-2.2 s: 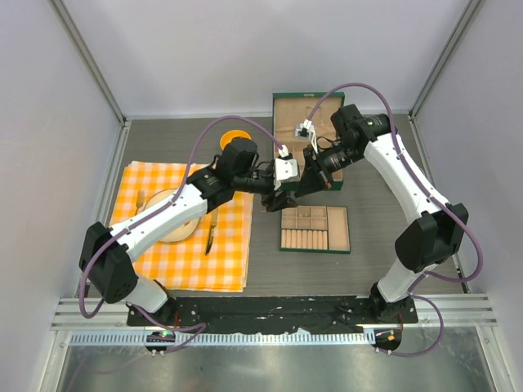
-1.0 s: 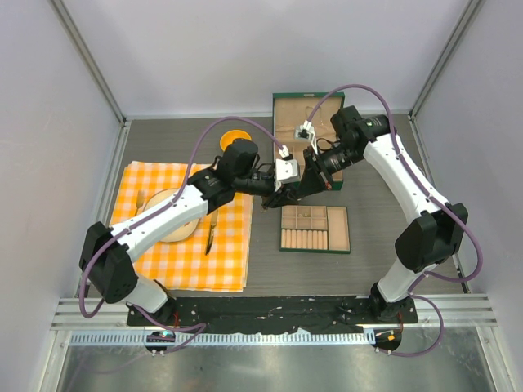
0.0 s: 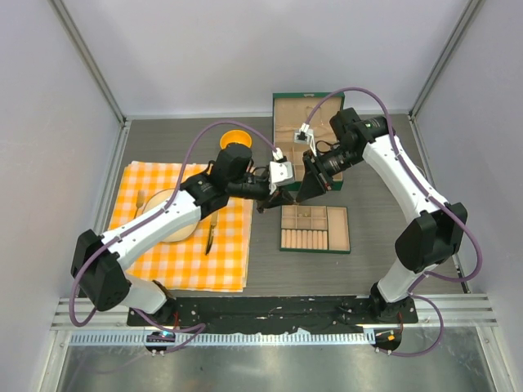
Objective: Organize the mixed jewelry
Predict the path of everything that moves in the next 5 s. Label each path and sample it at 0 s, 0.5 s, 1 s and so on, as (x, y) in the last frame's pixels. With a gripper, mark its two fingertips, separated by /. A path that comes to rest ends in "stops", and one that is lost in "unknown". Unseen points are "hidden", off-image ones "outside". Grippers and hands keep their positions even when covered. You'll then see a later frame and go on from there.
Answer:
small gold ring: (295, 203) (295, 201) (296, 200) (296, 200) (296, 200) (296, 200) (297, 201) (302, 205) (312, 216) (320, 227) (318, 227)
robot's left gripper: (294, 202)/(294, 202) (291, 201)/(291, 202) (294, 199)/(294, 200) (295, 199)/(295, 199) (295, 199)/(295, 199) (295, 199)/(295, 199) (295, 199)/(295, 199) (288, 189)/(292, 198) (262, 177)/(268, 184) (234, 163)/(253, 176) (226, 164)/(247, 176)
robot's right gripper: (297, 200)/(297, 198) (301, 200)/(302, 195) (300, 201)/(306, 189) (298, 198)/(302, 189) (297, 199)/(300, 192) (296, 200)/(298, 195) (296, 199)/(297, 198) (302, 199)/(303, 197) (313, 221)/(315, 220) (321, 226)/(324, 225) (320, 225)/(323, 224)

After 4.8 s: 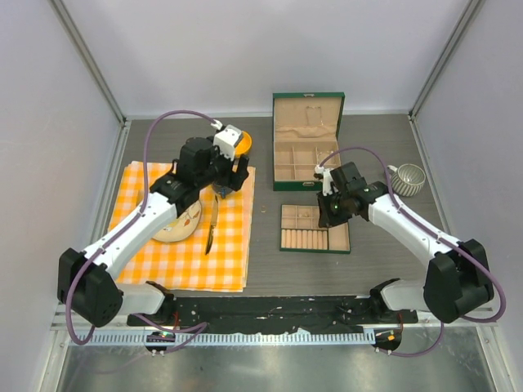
robot's right gripper: (321, 225)/(323, 225) (323, 234)/(325, 234) stops

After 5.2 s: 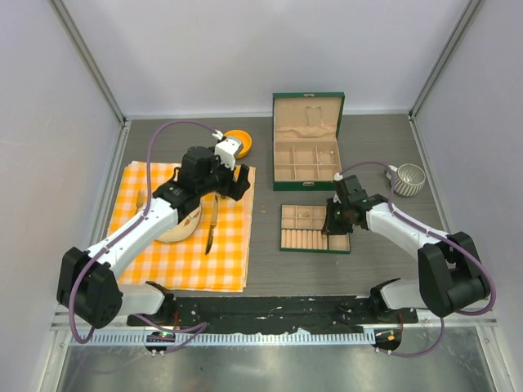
small gold ring: (324, 236) (324, 236) (325, 236) (327, 235) (327, 233) (327, 228) (322, 213) (336, 217) (333, 224) (329, 231) (332, 230)
robot's left gripper: (229, 172)/(249, 184) (229, 172)/(249, 184) (230, 173)/(250, 185) (232, 175)/(251, 187) (233, 176)/(253, 189) (239, 180)/(257, 194) (250, 187)/(264, 203) (247, 186)/(262, 202) (242, 186)/(258, 202) (229, 178)/(248, 193) (230, 171)/(250, 184)
robot's right gripper: (323, 233)/(326, 233) (322, 233)/(325, 233) (324, 232)/(326, 232) (327, 231)/(329, 231) (327, 230)/(329, 230) (327, 224)/(330, 224) (321, 208)/(323, 208) (332, 207)/(335, 206) (337, 188)/(340, 187) (329, 227)/(331, 227) (333, 227)/(336, 227)

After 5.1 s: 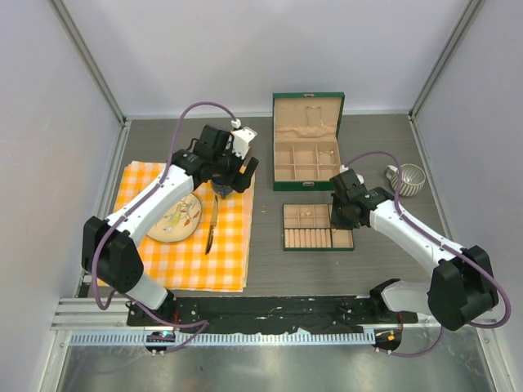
robot's right gripper: (333, 227)/(336, 227) (332, 232)/(334, 233) (328, 233)/(331, 234) stops

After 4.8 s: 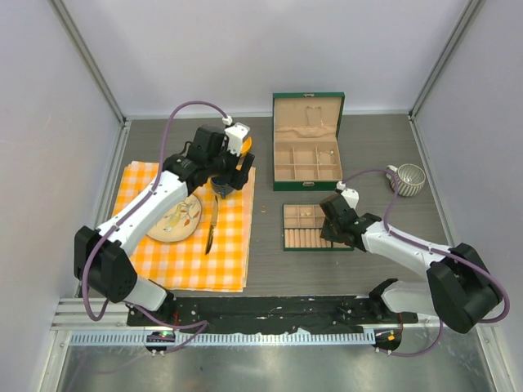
robot's left gripper: (226, 167)/(247, 179) (224, 169)/(246, 181) (224, 169)/(246, 181) (224, 169)/(246, 181) (224, 169)/(246, 181) (224, 169)/(246, 181) (224, 169)/(246, 181) (224, 169)/(246, 181) (226, 171)/(247, 184) (246, 195)/(262, 210) (249, 205)/(263, 219)
robot's right gripper: (324, 233)/(330, 234) (327, 234)/(332, 235) (327, 233)/(332, 234) (326, 232)/(332, 233) (326, 230)/(330, 230) (329, 234)/(330, 234) (330, 235)/(331, 235) (328, 235)/(331, 235) (322, 214)/(328, 214) (321, 175)/(342, 170) (346, 161)/(367, 156)

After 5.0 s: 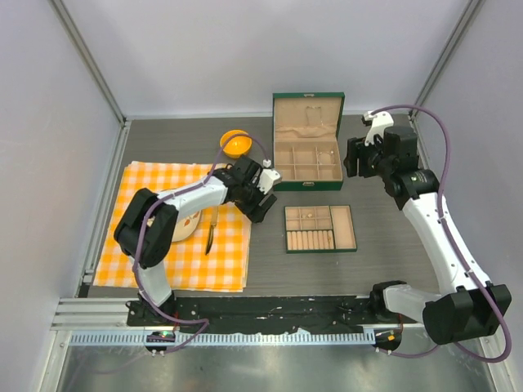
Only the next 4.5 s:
small gold ring: hidden hidden (263, 211) (263, 211) (263, 210) (262, 210) (262, 198) (269, 178) (281, 175) (287, 174)
robot's left gripper: (249, 206)/(262, 220) (257, 195)/(268, 206) (257, 200)/(265, 208) (257, 202)/(264, 209) (259, 202)/(264, 207) (262, 206)/(263, 206) (268, 188)/(268, 188) (280, 170)/(280, 171) (285, 172)/(285, 172) (285, 171)/(285, 171)
robot's right gripper: (345, 162)/(365, 158) (345, 174)/(364, 170) (346, 174)/(363, 170) (346, 174)/(363, 171) (347, 174)/(363, 172) (345, 176)/(361, 173) (330, 166)/(344, 164) (298, 171)/(308, 168) (288, 173)/(295, 171) (287, 174)/(294, 172)

